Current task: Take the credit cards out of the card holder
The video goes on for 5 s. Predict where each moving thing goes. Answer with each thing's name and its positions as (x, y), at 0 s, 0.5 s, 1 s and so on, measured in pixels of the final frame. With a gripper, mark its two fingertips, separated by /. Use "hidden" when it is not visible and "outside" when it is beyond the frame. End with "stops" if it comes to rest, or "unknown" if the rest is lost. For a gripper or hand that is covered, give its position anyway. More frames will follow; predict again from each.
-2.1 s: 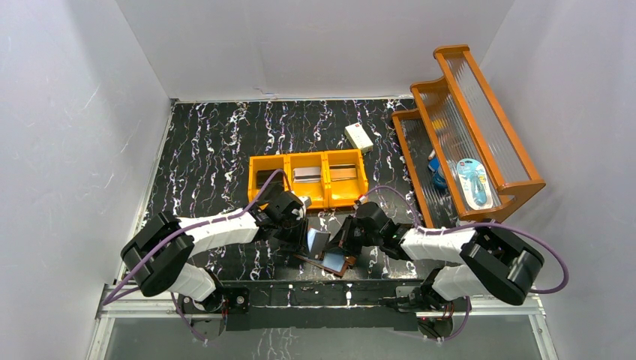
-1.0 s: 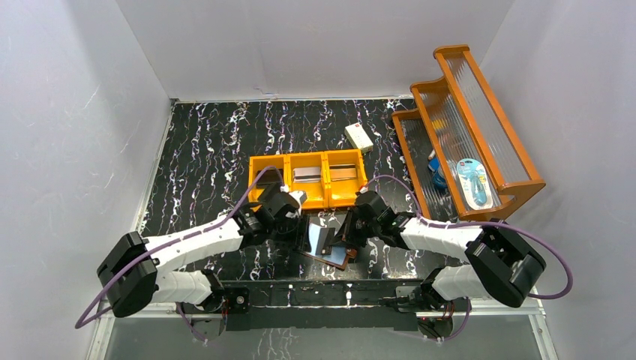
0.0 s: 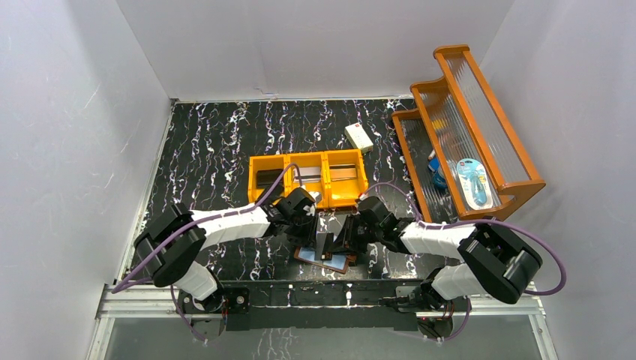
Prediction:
black credit card: (324, 247) (323, 246) (328, 246) (330, 244) (328, 244) (324, 243) (320, 242) (319, 240) (324, 235) (320, 232) (318, 232)
robot's left gripper: (314, 248)/(316, 248) (314, 248)/(316, 248) (312, 250)/(314, 250) (305, 249)/(314, 251) (289, 240)/(307, 243) (272, 230)/(294, 228) (279, 234)/(299, 231) (294, 238)/(307, 233) (307, 236)/(312, 231) (313, 230)/(315, 228) (315, 230)/(315, 230)
robot's right gripper: (329, 249)/(333, 252) (327, 246)/(329, 247) (332, 245)/(333, 245) (335, 243)/(335, 243) (331, 248)/(331, 248) (322, 239)/(322, 239) (323, 246)/(323, 246) (328, 242)/(328, 242) (328, 233)/(328, 233) (324, 232)/(324, 232) (322, 233)/(322, 233)

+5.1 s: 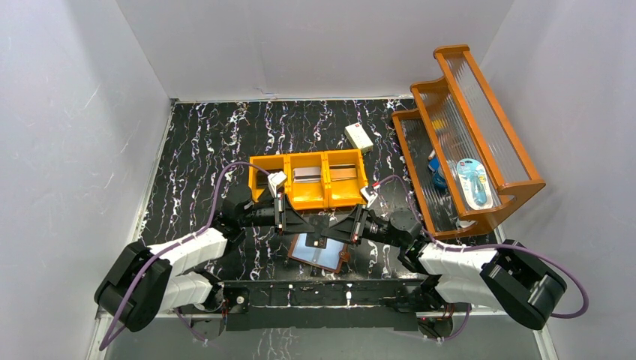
black credit card: (317, 233) (316, 231) (307, 219) (285, 203) (272, 196) stops
robot's left gripper: (315, 230)/(315, 230) (314, 228)/(314, 228) (304, 217)/(304, 217) (282, 199)/(282, 199) (271, 193)/(271, 193) (267, 189)/(267, 189) (269, 181)/(269, 181) (270, 177)/(270, 177) (269, 172)/(269, 172) stops
robot's right gripper: (322, 233)/(322, 233) (324, 231)/(326, 234) (325, 233)/(330, 237) (326, 238)/(334, 244) (326, 239)/(335, 245) (328, 237)/(336, 243) (332, 241)/(341, 248) stops

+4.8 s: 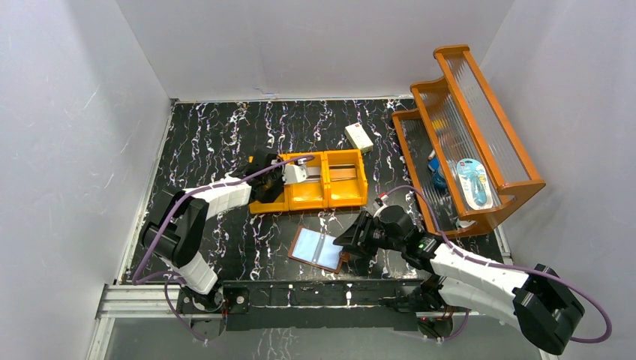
brown card holder with blue sleeves: (317, 251) (317, 251) (317, 251) (317, 251) (317, 251) (317, 251) (317, 252) (317, 252) (311, 252) (305, 252) (304, 252)
robot's left gripper: (269, 172)/(269, 172) (268, 169)/(270, 176) (266, 160)/(270, 169) (245, 140)/(270, 155) (248, 189)/(274, 192) (268, 208)/(289, 209) (275, 227)/(292, 227) (283, 242)/(297, 241) (294, 251)/(306, 250) (285, 254)/(300, 251) (286, 255)/(298, 253)
robot's right gripper: (334, 241)/(343, 248) (334, 240)/(343, 247) (334, 240)/(343, 247) (331, 231)/(342, 237) (312, 241)/(333, 244) (316, 248)/(341, 252) (322, 250)/(343, 252) (325, 251)/(341, 250) (316, 248)/(330, 247) (307, 246)/(327, 247) (304, 247)/(328, 248)

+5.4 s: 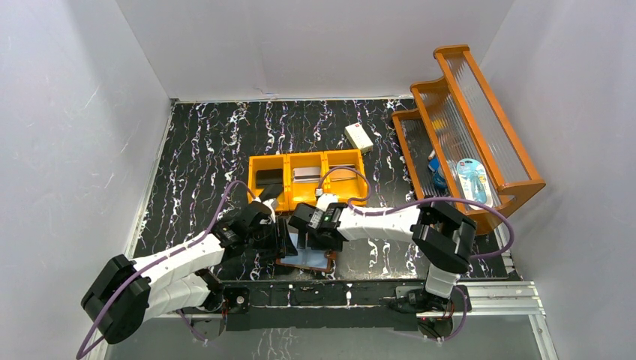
robot's right gripper: (305, 247)/(329, 249) (310, 247)/(334, 250) (316, 250)/(335, 252) (322, 250)/(334, 250) (313, 249)/(332, 249) (307, 245)/(328, 248) (313, 249)/(329, 253) (304, 250)/(317, 254) (307, 251)/(313, 253) (314, 252)/(314, 252) (314, 248)/(315, 248)

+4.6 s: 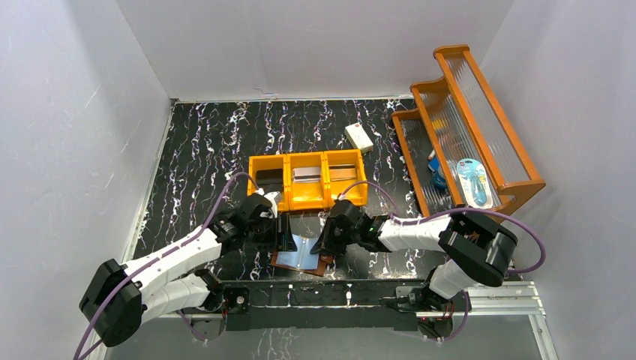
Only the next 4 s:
robot's left gripper: (283, 249)/(297, 249) (280, 251)/(294, 252) (281, 253)/(294, 254) (298, 250)/(302, 250) (292, 250)/(294, 250) (274, 246)/(291, 246) (261, 246)/(281, 244) (275, 257)/(291, 254) (251, 215)/(279, 209)
robot's right gripper: (312, 251)/(313, 252) (314, 248)/(315, 248) (314, 249)/(315, 249) (311, 251)/(311, 251) (311, 249)/(318, 250) (317, 234)/(330, 235) (301, 251)/(311, 253) (306, 248)/(317, 249) (311, 208)/(336, 207)

